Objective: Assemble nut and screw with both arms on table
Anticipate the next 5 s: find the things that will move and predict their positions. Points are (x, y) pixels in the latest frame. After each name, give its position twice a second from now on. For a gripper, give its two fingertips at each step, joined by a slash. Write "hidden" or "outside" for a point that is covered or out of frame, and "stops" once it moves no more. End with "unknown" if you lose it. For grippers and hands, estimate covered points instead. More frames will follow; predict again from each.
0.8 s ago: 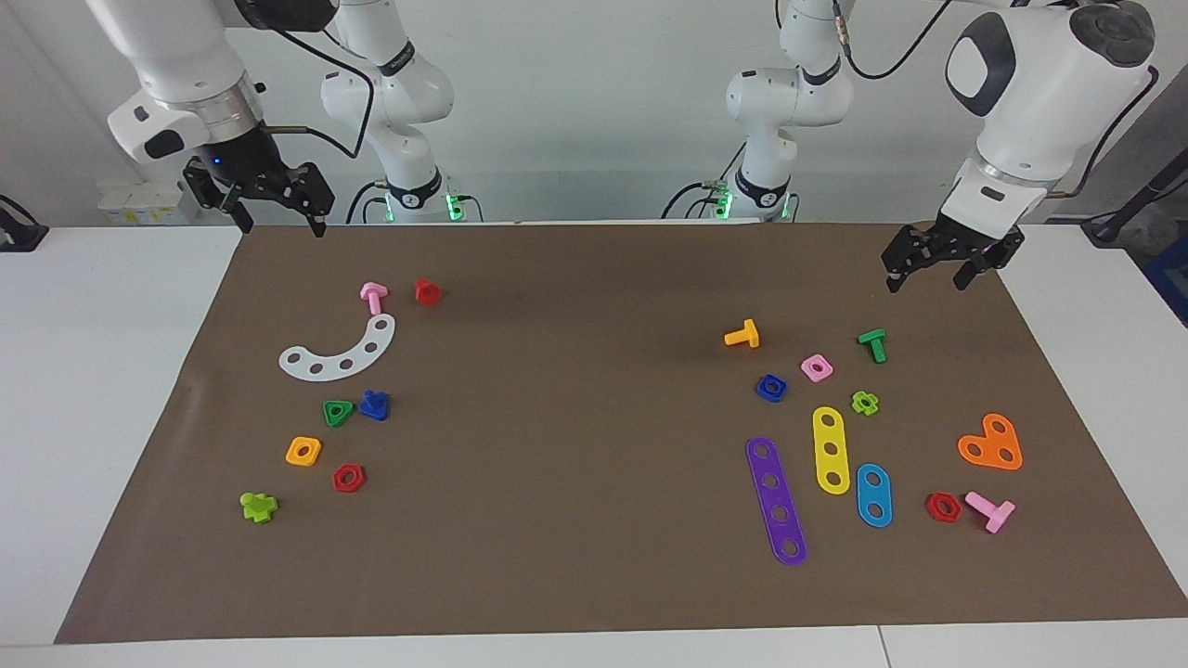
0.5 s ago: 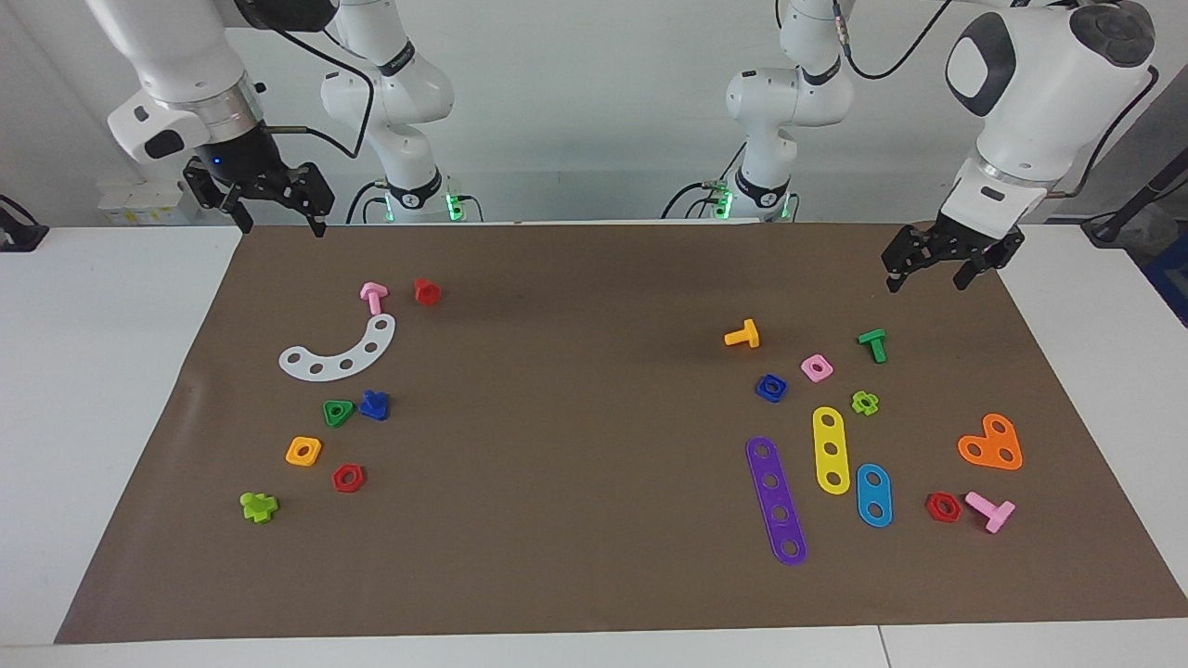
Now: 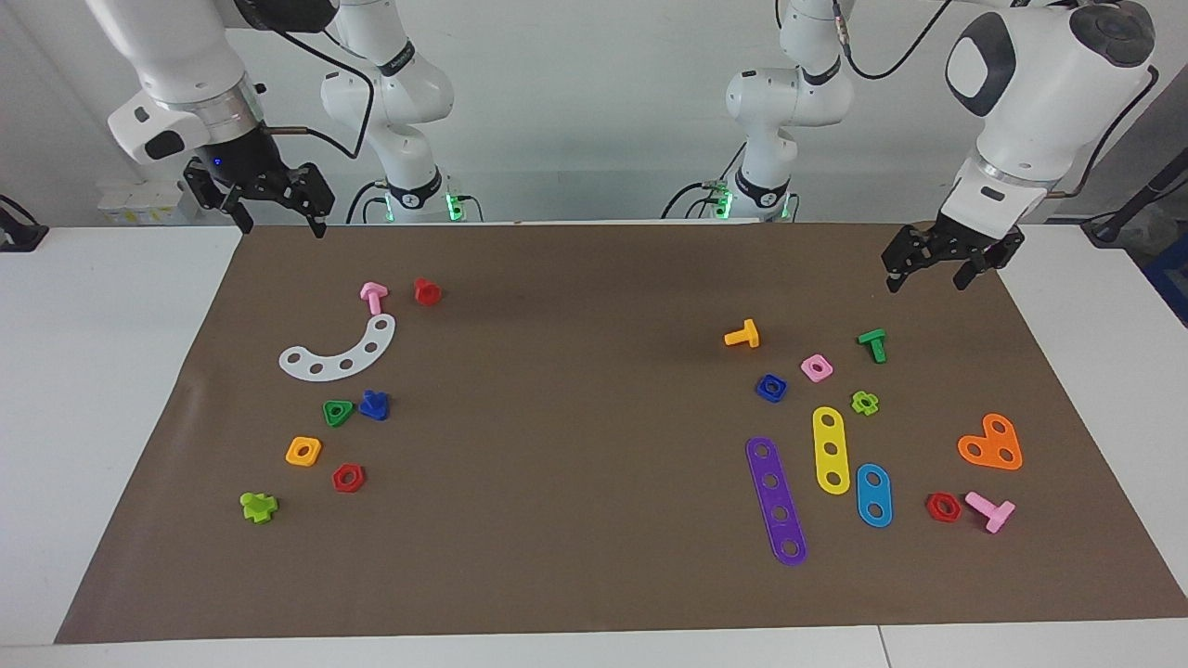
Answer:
blue screw: (373, 405) (373, 405) (373, 405) (373, 405) (373, 405) (373, 405) (426, 403) (508, 402) (590, 400) (631, 401) (642, 404)
robot's left gripper: (898, 285)/(960, 282) (898, 285)/(960, 282) (898, 285)/(960, 282) (898, 285)/(960, 282) (897, 285)/(960, 282) (902, 287)/(964, 283) (846, 325)/(903, 326) (797, 363)/(845, 376) (759, 380)/(799, 399) (757, 378)/(793, 398) (762, 383)/(784, 395)
robot's right gripper: (250, 228)/(318, 232) (245, 252)/(313, 255) (286, 348)/(348, 345) (347, 402)/(400, 394) (362, 406)/(388, 400) (360, 409)/(381, 404) (365, 408)/(376, 406) (396, 385)/(408, 385) (574, 384)/(585, 384) (640, 406)/(650, 407) (634, 403)/(648, 403)

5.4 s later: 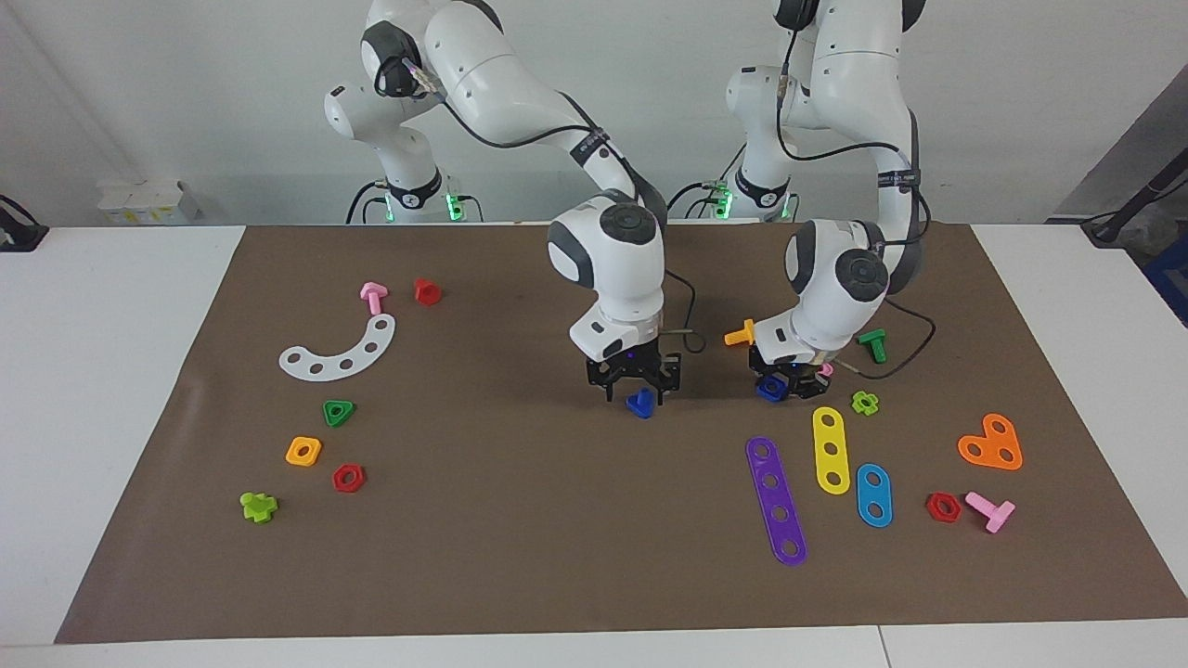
blue square nut: (770, 388) (757, 390) (711, 391) (653, 390) (644, 390) stops
robot's left gripper: (761, 383)/(783, 395) (758, 391)/(781, 399) (697, 387)/(722, 390) (635, 391)/(660, 392) (633, 389)/(658, 390) (633, 390)/(657, 391) (626, 393)/(675, 394) (781, 420)/(833, 415) (892, 369)/(947, 365) (910, 284)/(971, 281) (914, 256)/(977, 253)
robot's right gripper: (609, 398)/(655, 401) (447, 349)/(508, 361) (292, 291)/(357, 304) (189, 223)/(257, 233) (206, 218)/(273, 226) (209, 220)/(276, 227) (218, 222)/(285, 228) (229, 221)/(297, 226) stops

